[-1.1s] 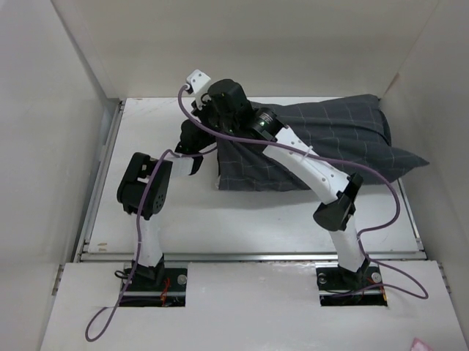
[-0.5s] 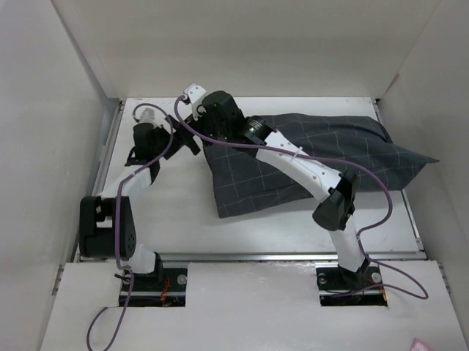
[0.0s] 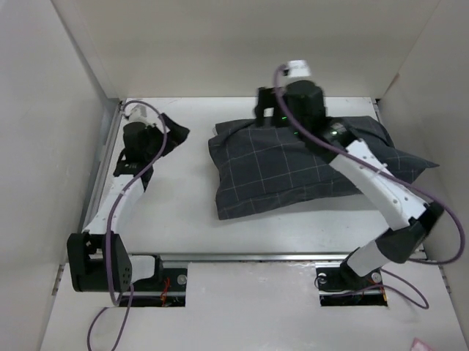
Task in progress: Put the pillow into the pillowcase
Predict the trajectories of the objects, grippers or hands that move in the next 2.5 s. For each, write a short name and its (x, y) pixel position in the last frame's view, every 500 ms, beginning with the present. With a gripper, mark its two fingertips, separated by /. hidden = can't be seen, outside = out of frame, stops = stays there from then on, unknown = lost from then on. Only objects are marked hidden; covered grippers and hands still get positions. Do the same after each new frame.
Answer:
pillow in dark checked pillowcase: (306, 161) (305, 161) (290, 160) (250, 149) stops
robot's left gripper: (169, 142)/(188, 129) (242, 142)/(260, 141) (226, 153)/(243, 149) (189, 131)/(207, 123) (183, 143)/(203, 135) (129, 101)/(155, 87)
robot's right gripper: (255, 109)/(283, 106) (332, 139)/(355, 152) (302, 138)/(318, 148) (262, 133)/(283, 137) (323, 166)/(343, 181) (349, 122)/(371, 140)

